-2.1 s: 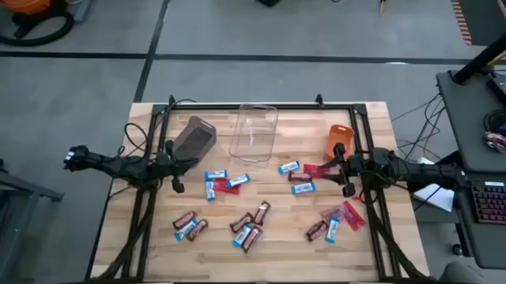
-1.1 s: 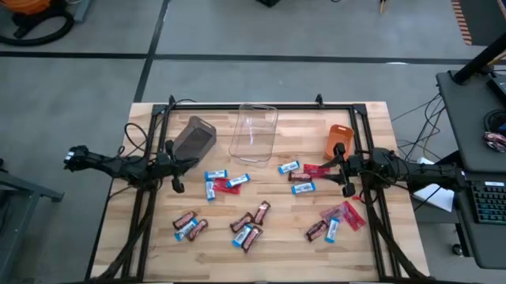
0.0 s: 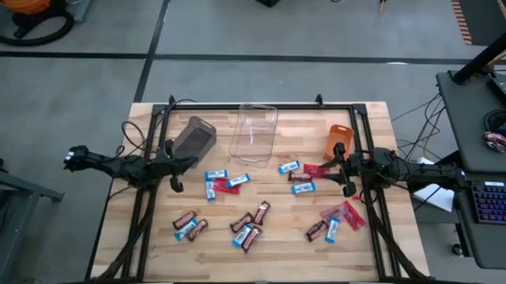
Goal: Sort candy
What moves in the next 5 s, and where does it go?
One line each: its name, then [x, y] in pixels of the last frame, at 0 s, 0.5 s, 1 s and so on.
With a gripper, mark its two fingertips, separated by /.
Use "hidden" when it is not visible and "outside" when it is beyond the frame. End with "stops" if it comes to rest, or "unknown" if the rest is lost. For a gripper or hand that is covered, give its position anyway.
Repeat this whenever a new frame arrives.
brown candy bar: [300, 177] [300, 177] [300, 177] [300, 177] [300, 177] [300, 177] [300, 177] [294, 172] [283, 161] [262, 136] [255, 126]
robot's left gripper: [198, 158]/[198, 158] [194, 154]/[194, 154] [203, 163]/[203, 163] [208, 165]/[208, 165] [207, 159]/[207, 159] [207, 159]/[207, 159] [207, 157]/[207, 157] [207, 158]/[207, 158] stops
robot's right gripper: [318, 176]/[317, 169] [318, 175]/[317, 170] [315, 171]/[314, 166] [313, 168]/[315, 164] [307, 172]/[307, 167] [303, 179]/[304, 170] [303, 181]/[304, 174] [303, 180]/[303, 178] [285, 161]/[285, 160] [261, 135]/[262, 134] [259, 126]/[260, 125]

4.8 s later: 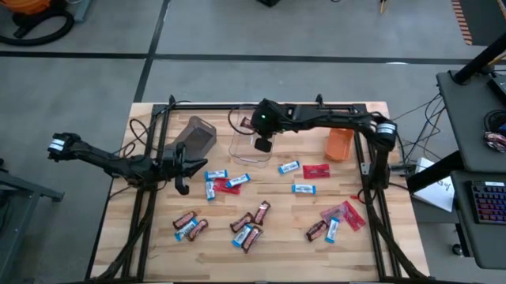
robot's left gripper: [208, 161]/[208, 161] [209, 162]/[209, 162] [212, 164]/[212, 164] [214, 173]/[214, 173] [218, 185]/[218, 185] [210, 202]/[211, 203] [205, 193]/[213, 199] [205, 193]/[212, 198] [209, 196]/[210, 197] [211, 199]/[211, 199] [211, 191]/[211, 191]
robot's right gripper: [257, 128]/[258, 127] [262, 125]/[262, 125] [261, 128]/[262, 124] [261, 125]/[263, 118] [275, 154]/[277, 146] [291, 184]/[292, 175] stops

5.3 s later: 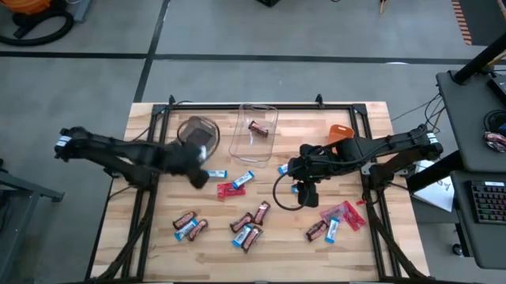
blue and white candy bar: [202, 155] hidden hidden hidden hidden hidden hidden hidden [192, 152] stops
robot's left gripper: [200, 163]/[200, 163] [190, 139]/[190, 139] [189, 139]/[189, 139] [190, 140]/[190, 141] [189, 137]/[189, 142] [206, 141]/[208, 145] [217, 161]/[219, 165] [217, 166]/[219, 170] stops
robot's right gripper: [293, 186]/[294, 177] [292, 186]/[293, 177] [292, 186]/[292, 177] [292, 186]/[292, 177] [292, 186]/[292, 177] [293, 187]/[294, 178] [302, 190]/[302, 181] [309, 191]/[310, 182] [318, 179]/[317, 171] stops

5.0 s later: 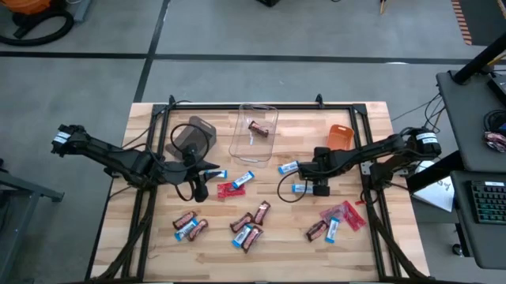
red candy packet: hidden hidden hidden hidden [326, 156] [332, 149] [338, 142] [340, 142] [338, 146] stops
robot's right gripper: [315, 177]/[315, 169] [316, 179]/[316, 171] [315, 178]/[315, 177] [313, 176]/[313, 175] [313, 159]/[313, 158] [326, 135]/[326, 135] [339, 137]/[340, 137] [344, 133]/[345, 133] [338, 134]/[345, 134] [334, 133]/[343, 132] [311, 147]/[319, 143]

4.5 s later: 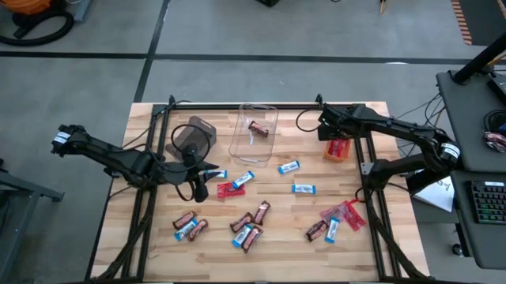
red candy packet: [231, 189] [231, 189] [231, 189] [231, 189] [231, 189] [231, 189] [234, 194] [248, 200] [255, 201] [259, 199] [263, 195]
robot's left gripper: [219, 167]/[220, 171] [219, 177]/[220, 181] [223, 195]/[223, 200] [225, 190]/[226, 200] [226, 189]/[227, 199] [226, 193]/[226, 194] [228, 197]/[228, 197] [239, 202]/[239, 202] [247, 204]/[247, 204] [247, 200]/[247, 202] [236, 185]/[236, 194]
robot's right gripper: [334, 133]/[343, 132] [311, 147]/[319, 143] [298, 181]/[303, 173] [298, 188]/[302, 180] [297, 188]/[301, 179] [295, 190]/[299, 181] [287, 195]/[289, 186] [264, 202]/[266, 192] [260, 204]/[261, 195] [261, 200]/[261, 199] [277, 178]/[278, 177]

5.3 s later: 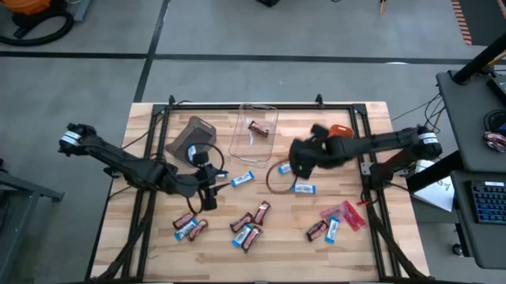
red candy packet: hidden [331, 140] [341, 146] [342, 148] [341, 147] hidden hidden hidden [340, 146] stops
robot's left gripper: [228, 173]/[230, 182] [227, 173]/[229, 182] [228, 173]/[230, 182] [228, 173]/[230, 182] [227, 174]/[229, 183] [216, 181]/[217, 189] [219, 176]/[220, 184] [220, 170]/[221, 178] [220, 173]/[221, 176] [222, 178]/[222, 179] [211, 157]/[211, 157]
robot's right gripper: [302, 147]/[302, 147] [337, 124]/[337, 124] [342, 130]/[342, 130] [339, 137]/[342, 134] [334, 143]/[339, 138] [316, 151]/[319, 146] [305, 164]/[308, 158] [305, 164]/[308, 158] [305, 168]/[308, 162] stops

